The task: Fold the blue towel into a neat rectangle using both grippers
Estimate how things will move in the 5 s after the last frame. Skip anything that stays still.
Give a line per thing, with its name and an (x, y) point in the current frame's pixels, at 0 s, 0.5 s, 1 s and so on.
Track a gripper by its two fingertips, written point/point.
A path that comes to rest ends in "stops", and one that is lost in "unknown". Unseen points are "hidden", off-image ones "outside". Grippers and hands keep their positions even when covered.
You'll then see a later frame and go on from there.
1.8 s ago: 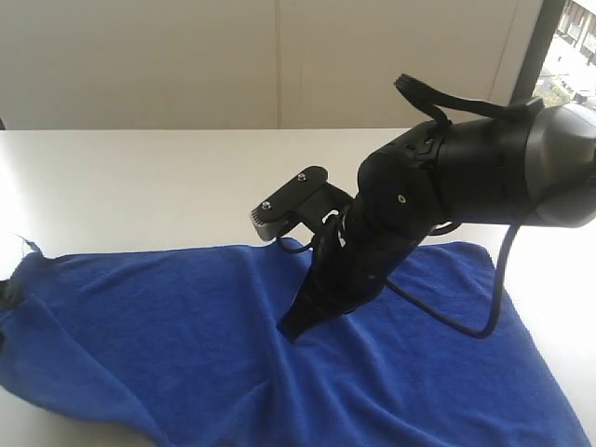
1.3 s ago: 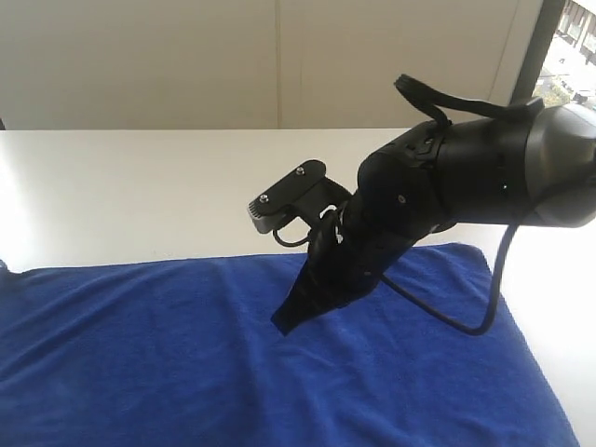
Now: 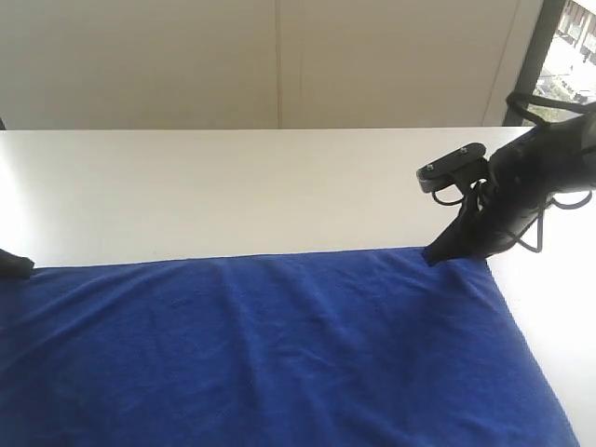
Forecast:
blue towel: (272, 356) (271, 352) (270, 348) (270, 347) (269, 345) (277, 338) (290, 330) (297, 326) stops
robot's left gripper: outside (8, 253)/(11, 253) (21, 236)/(24, 236) (34, 219)/(37, 218) outside outside outside outside outside outside outside
robot's right gripper: (466, 253)/(466, 253) (479, 261)/(479, 261) (498, 246)/(498, 246) (478, 230)/(478, 230) (456, 253)/(456, 253) (476, 242)/(476, 242) (491, 242)/(491, 242) (512, 212)/(512, 211) (540, 229)/(540, 229) (570, 248)/(570, 248) (541, 265)/(549, 265)

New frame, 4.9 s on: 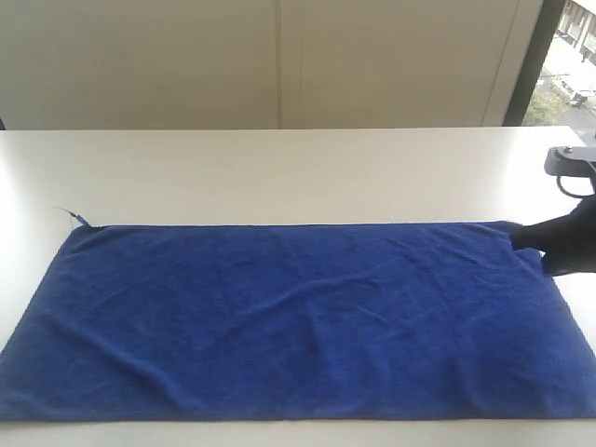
blue towel: (297, 326) (297, 326) (297, 326) (302, 326) (315, 326) (340, 325) (302, 324) (252, 324) (224, 325) (220, 326) (216, 327)
robot's right gripper: (543, 272)/(544, 272) (529, 296)/(552, 297) (538, 297)/(560, 296) (541, 303)/(555, 303) (572, 306)/(574, 306) (592, 270)/(594, 270) (453, 233)/(454, 233) (294, 202)/(295, 201) (157, 215)/(158, 214) (96, 223)/(149, 204) (295, 219)/(296, 219)

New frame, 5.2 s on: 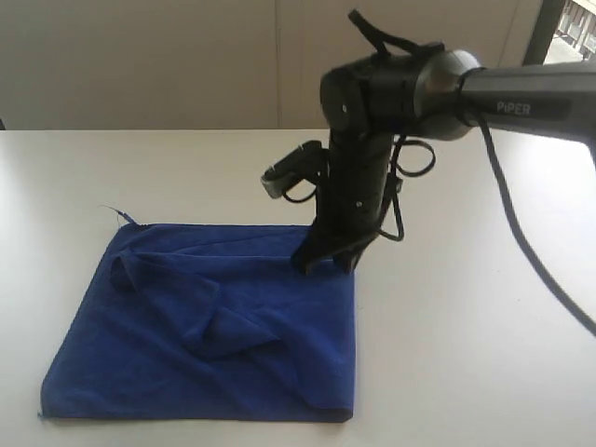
blue towel: (215, 327) (215, 327) (219, 327) (244, 325) (294, 323) (332, 324) (346, 324) stops
robot's left gripper: outside outside outside outside outside outside outside/(1, 173) (252, 218)/(254, 220) (313, 235)/(327, 271) (331, 254)/(340, 279) (326, 273)/(327, 276)
robot's right gripper: (337, 265)/(337, 265) (327, 298)/(327, 298) (331, 305)/(331, 305) (365, 305)/(365, 305) (411, 308)/(411, 308) (459, 309)/(459, 308) (452, 214)/(452, 214) (435, 258)/(435, 258) (442, 300)/(442, 300) (434, 298)/(434, 298) (433, 312)/(433, 312)

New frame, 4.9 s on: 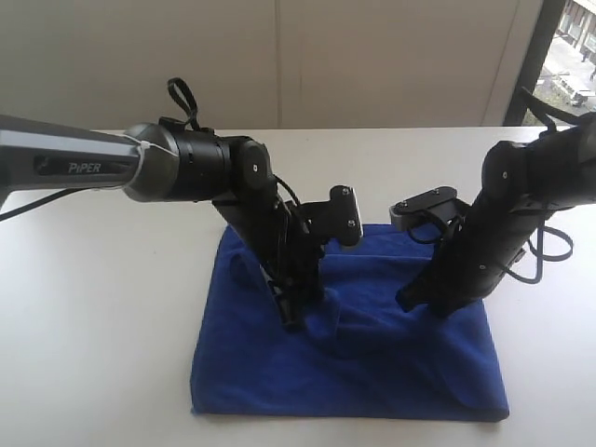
blue towel: (346, 324) (346, 324) (341, 326) (335, 328) (332, 331) stops
robot's left gripper: (331, 273)/(332, 276) (303, 268)/(304, 271) (262, 304)/(262, 307) (234, 327)/(234, 331) (195, 301)/(197, 336) (123, 157)/(127, 160) outside outside outside stops
robot's right gripper: (433, 314)/(433, 314) (410, 298)/(410, 298) (391, 295)/(391, 295) (391, 283)/(391, 283) (391, 290)/(391, 290) (318, 325)/(318, 325) (203, 339)/(214, 325) (175, 379)/(201, 346) (183, 383)/(208, 355) (173, 373)/(175, 371) (173, 395)/(174, 393)

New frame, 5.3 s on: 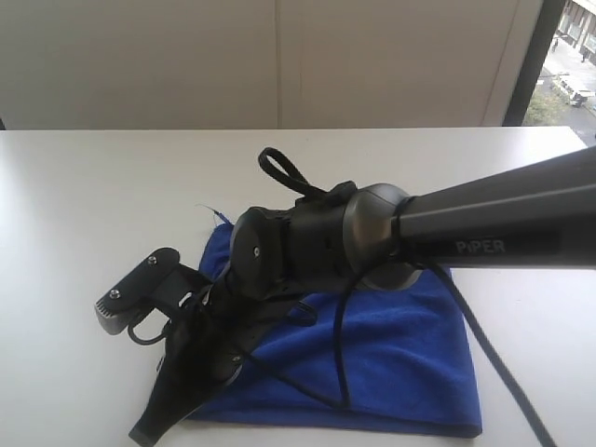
blue towel: (326, 332) (317, 337) (317, 337) (317, 337) (317, 337) (319, 338) (330, 340) (337, 341) stops
robot's left gripper: outside outside outside outside outside outside outside (86, 229)/(91, 231) (231, 201)/(233, 201) (209, 246)/(229, 250) (223, 253)/(241, 258)
robot's right gripper: (168, 402)/(169, 401) (153, 396)/(154, 394) (153, 403)/(155, 402) (153, 413)/(164, 401) (177, 347)/(201, 316) (254, 392)/(255, 392) (306, 419)/(306, 419) (303, 333)/(303, 333) (347, 371)/(347, 371) (301, 388)/(301, 387) (300, 392)/(300, 392)

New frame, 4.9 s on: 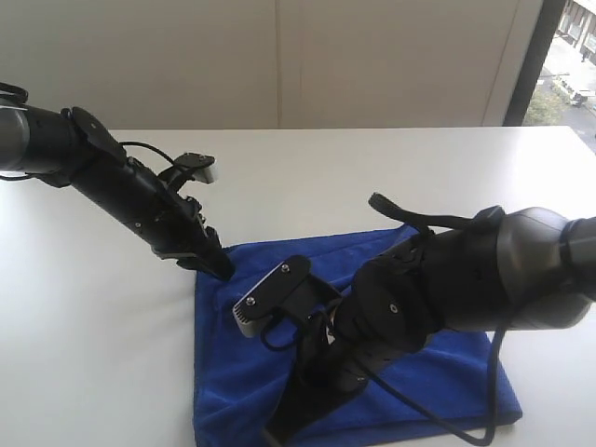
robot's left gripper: (220, 252)/(239, 257) (229, 257)/(247, 266) (225, 261)/(240, 269) (226, 265)/(238, 271) (233, 265)/(235, 266) (227, 221)/(229, 222) (210, 207)/(213, 208) (210, 222)/(212, 224) (201, 223)/(220, 235) (207, 205)/(225, 213) (230, 257)/(232, 258)
robot's right gripper: (302, 395)/(302, 394) (299, 391)/(299, 390) (299, 391)/(299, 390) (297, 387)/(297, 387) (297, 387)/(297, 386) (299, 390)/(299, 390) (299, 391)/(300, 391) (286, 369)/(287, 367) (220, 444)/(239, 407) outside/(228, 405) outside/(227, 406)

